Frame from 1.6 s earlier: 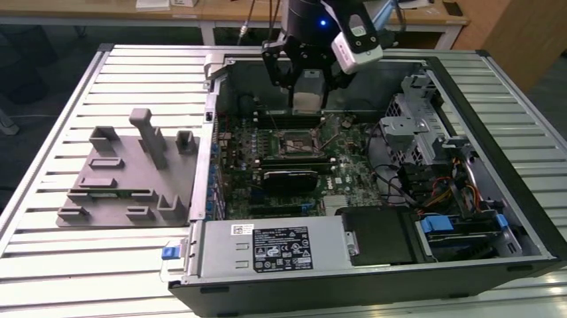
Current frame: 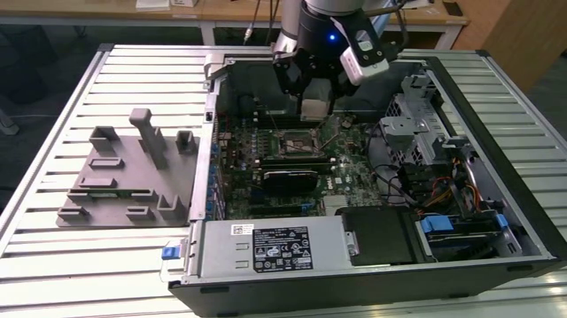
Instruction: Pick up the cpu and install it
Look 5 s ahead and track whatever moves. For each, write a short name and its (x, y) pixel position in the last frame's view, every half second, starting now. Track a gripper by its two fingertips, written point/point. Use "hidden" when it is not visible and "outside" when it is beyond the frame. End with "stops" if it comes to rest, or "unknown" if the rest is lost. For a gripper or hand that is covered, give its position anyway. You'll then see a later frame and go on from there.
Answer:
square silver CPU: (315, 109) (313, 112) (312, 114) (311, 116) (311, 118) stops
gripper: (325, 117)/(299, 116) (323, 120)/(298, 119) (322, 123)/(298, 122) (322, 124)/(297, 123) (321, 126)/(296, 125) (318, 128)/(294, 127) stops

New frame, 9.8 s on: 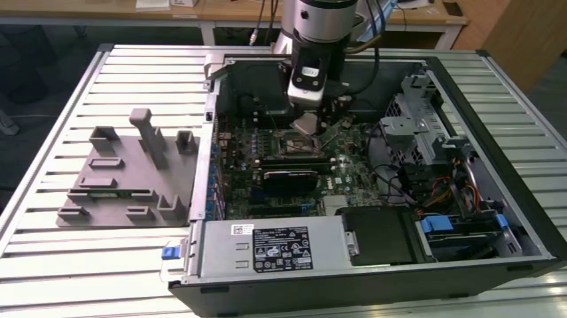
gripper: (317, 137)/(299, 124) (316, 138)/(300, 123) (315, 139)/(300, 123) (314, 140)/(301, 123) (313, 140)/(302, 124) (312, 141)/(303, 124) (311, 142)/(304, 124) (310, 142)/(305, 124) stops

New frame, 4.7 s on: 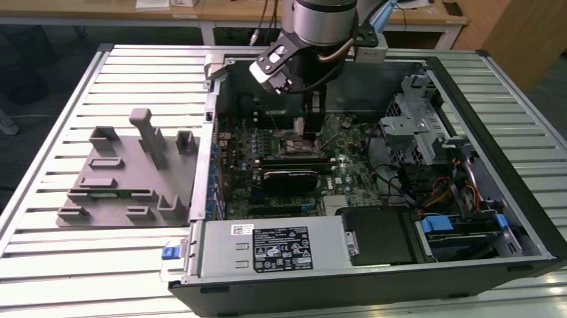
square silver CPU: (307, 126) (306, 127) (306, 128) (306, 129) (306, 130) (304, 131) (303, 132) (302, 134) (301, 136) stops
gripper: (307, 143)/(307, 125) (306, 143)/(307, 126) (306, 144)/(306, 127) (306, 146)/(305, 128) (306, 146)/(304, 129) (304, 145)/(303, 129) (303, 145)/(301, 129) (302, 147)/(300, 131) stops

